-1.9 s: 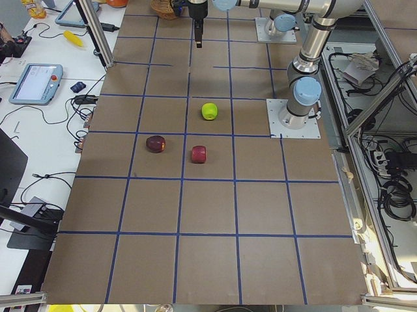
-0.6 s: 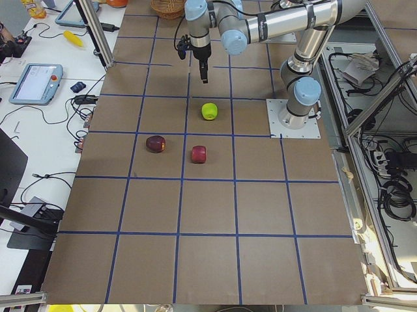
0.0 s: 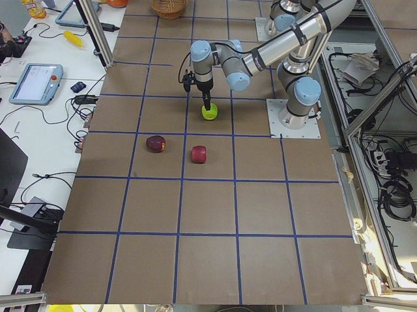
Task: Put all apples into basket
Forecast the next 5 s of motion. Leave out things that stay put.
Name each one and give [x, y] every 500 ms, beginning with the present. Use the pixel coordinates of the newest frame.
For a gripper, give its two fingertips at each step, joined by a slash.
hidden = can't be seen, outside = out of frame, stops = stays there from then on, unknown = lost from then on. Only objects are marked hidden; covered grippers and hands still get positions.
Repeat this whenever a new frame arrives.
green apple: [209, 111] [207, 105] [201, 93] [195, 80] [191, 67] [190, 65] stops
robot's left gripper: [208, 110]/[207, 96] [210, 118]/[209, 105] [206, 115]/[204, 105] [197, 91]/[193, 81] [194, 71]/[190, 63] [192, 68]/[186, 58] [188, 69]/[184, 57] [188, 86]/[188, 74] [192, 123]/[195, 109] [197, 157]/[201, 141] [199, 163]/[202, 149]
robot's right gripper: outside outside outside outside outside outside [193, 2]/outside [193, 22]/[191, 13] [192, 51]/[189, 42] [194, 58]/[190, 48] [192, 66]/[188, 57]

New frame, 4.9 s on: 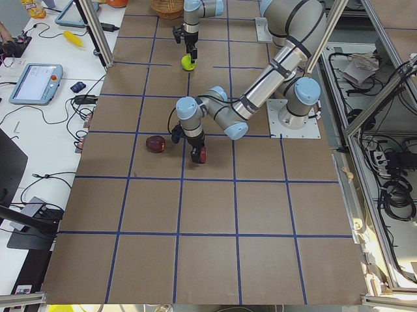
green apple: [188, 62] [188, 62] [178, 34] [169, 10] hidden hidden hidden hidden hidden hidden hidden
red apple: [199, 154] [198, 150] [195, 114] [191, 79] [190, 64] [190, 61] [190, 61] [190, 61] hidden hidden [190, 61]
robot's left gripper: [199, 162]/[203, 147] [199, 158]/[201, 146] [196, 125]/[195, 112] [193, 82]/[189, 72] [192, 68]/[189, 59] [193, 69]/[190, 59] [188, 67]/[184, 55] [177, 81]/[173, 69] [173, 109]/[174, 96] [160, 138]/[165, 123] [155, 150]/[160, 135]
robot's right gripper: [193, 64]/[188, 55] [191, 68]/[187, 59] [180, 47]/[179, 40] [166, 8]/[167, 2] outside outside outside outside [175, 2]/outside [181, 30]/[181, 22] [184, 57]/[182, 48]

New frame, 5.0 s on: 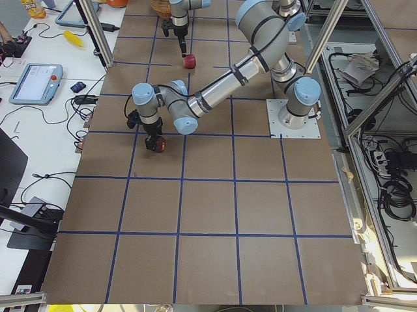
red apple: [190, 61] [190, 61] [190, 61] hidden hidden hidden hidden [171, 2] stops
dark red apple: [156, 144] [158, 140] [161, 135] [177, 110] [188, 88] [191, 70] [194, 60] stops
robot's left gripper: [155, 150]/[160, 135] [156, 152]/[161, 138] [162, 143]/[165, 131] [180, 118]/[181, 106] [195, 91]/[192, 81] [195, 68]/[192, 59] [197, 68]/[195, 59] [194, 64]/[192, 52] [191, 54]/[192, 41] [198, 48]/[199, 35] [204, 49]/[206, 36]
robot's right gripper: [184, 57]/[182, 48] [191, 64]/[189, 55] [194, 67]/[192, 58] [186, 63]/[185, 55] [172, 26]/[174, 19] outside [173, 2]/outside [172, 5]/outside [171, 1]/outside [175, 20]/[173, 10] [188, 50]/[186, 41]

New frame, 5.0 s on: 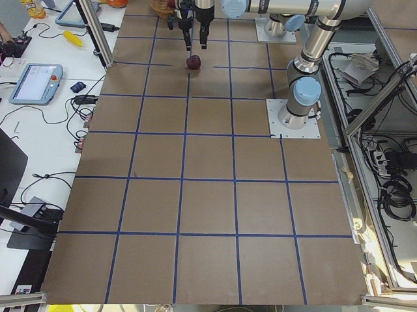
dark red apple: [194, 62] [194, 62] [193, 61] [179, 42] [169, 15] [164, 3] stops
robot's right gripper: [188, 50]/[186, 42] [194, 63]/[192, 55] [191, 70]/[191, 64] [179, 57]/[179, 51] [161, 16]/[163, 10] [163, 6]/[164, 0] [164, 9]/[165, 3] [166, 7]/outside outside outside outside

